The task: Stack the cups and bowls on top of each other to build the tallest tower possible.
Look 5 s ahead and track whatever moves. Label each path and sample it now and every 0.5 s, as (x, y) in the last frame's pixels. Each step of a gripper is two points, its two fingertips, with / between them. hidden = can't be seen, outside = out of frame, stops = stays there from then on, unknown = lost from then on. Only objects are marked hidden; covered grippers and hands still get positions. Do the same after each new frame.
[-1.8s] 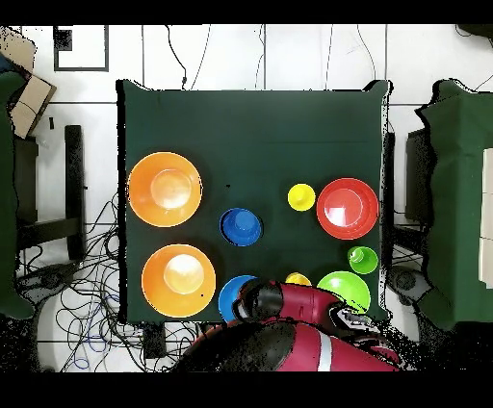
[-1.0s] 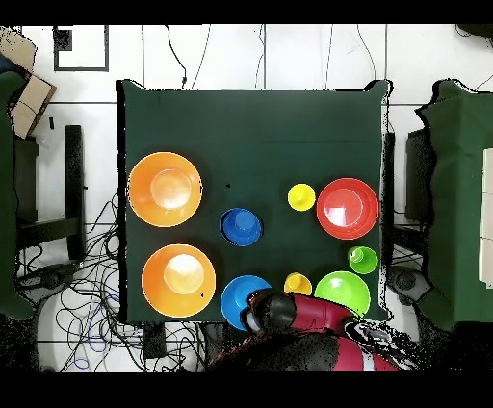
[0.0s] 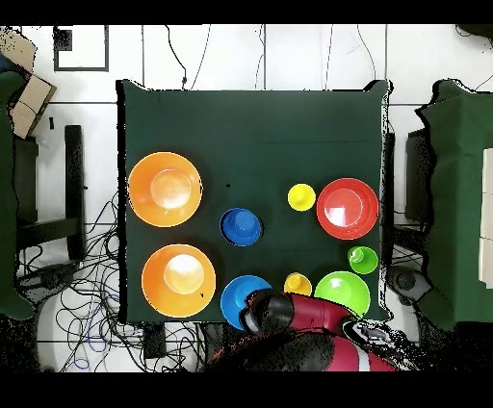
gripper: (253, 303)/(262, 315) (253, 303)/(262, 315) (255, 300)/(264, 312) (258, 296)/(266, 308) (260, 293)/(268, 305) (266, 290)/(274, 302) (268, 290)/(276, 302) (265, 296)/(274, 307) (261, 303)/(270, 314) (257, 310)/(267, 320) (256, 310)/(266, 319)

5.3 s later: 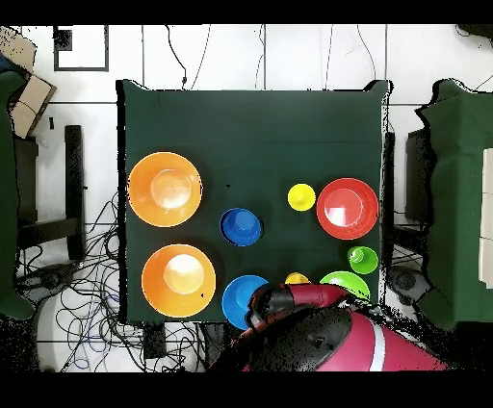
gripper: (257, 307)/(267, 317) (258, 304)/(269, 313) (259, 302)/(269, 311) (257, 304)/(267, 313) (257, 305)/(267, 314) (257, 305)/(267, 314) (258, 305)/(267, 313) (258, 305)/(267, 313) (258, 305)/(267, 313) (259, 303)/(268, 310) (262, 298)/(269, 304)

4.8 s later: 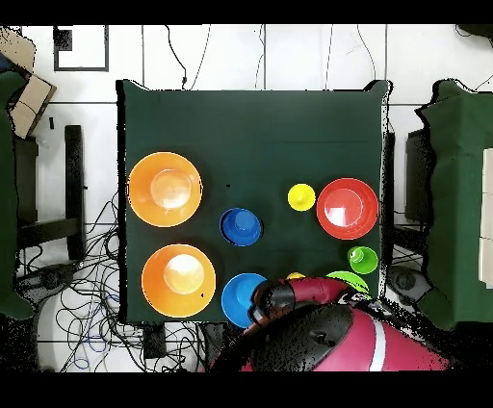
light blue bowl: (249, 301) (249, 298) (249, 294) (250, 291) (250, 286) (250, 283) (252, 278) (253, 273) (248, 274) (238, 283) (238, 288)
gripper: (261, 301)/(268, 307) (263, 296)/(270, 302) (265, 293)/(271, 298) (267, 290)/(270, 293) (268, 286)/(270, 288) (269, 284)/(271, 285) (271, 282)/(271, 283) (271, 282)/(271, 282) (262, 287)/(262, 287) (251, 299)/(251, 299) (248, 306)/(248, 306)

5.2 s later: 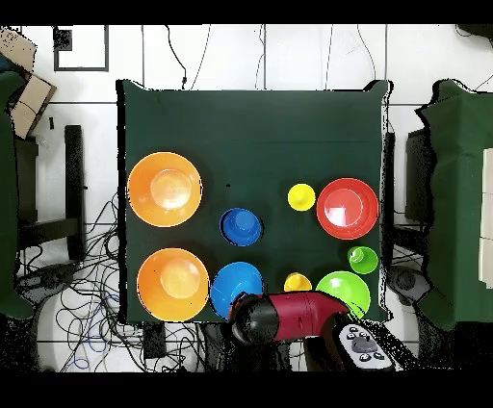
light blue bowl: (237, 291) (239, 291) (243, 289) (244, 289) (246, 288) (249, 285) (251, 285) (250, 282) (256, 281) (260, 279) (263, 271)
gripper: (249, 308)/(249, 308) (253, 308)/(253, 308) (256, 306)/(256, 306) (257, 308)/(257, 308) (258, 305)/(258, 305) (262, 302)/(262, 302) (265, 303)/(265, 303) (263, 299)/(263, 299) (268, 300)/(268, 300) (274, 299)/(274, 299) (277, 291)/(277, 291)

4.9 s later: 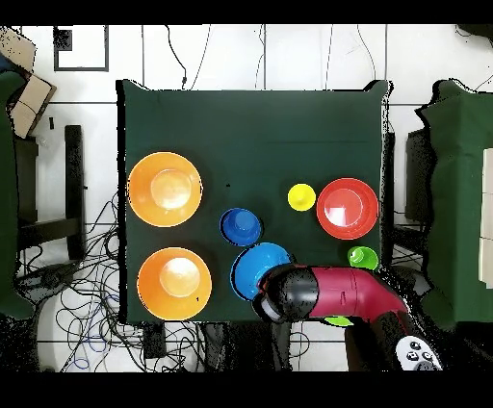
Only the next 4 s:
light blue bowl: (262, 272) (266, 267) (269, 263) (268, 260) (263, 258) (256, 253) (257, 248) (268, 240) (296, 249)
gripper: (276, 293)/(276, 293) (280, 288)/(280, 288) (284, 283)/(284, 283) (285, 281)/(285, 281) (282, 279)/(282, 279) (275, 273)/(275, 273) (273, 268)/(273, 268) (281, 261)/(281, 261) (306, 264)/(306, 264)

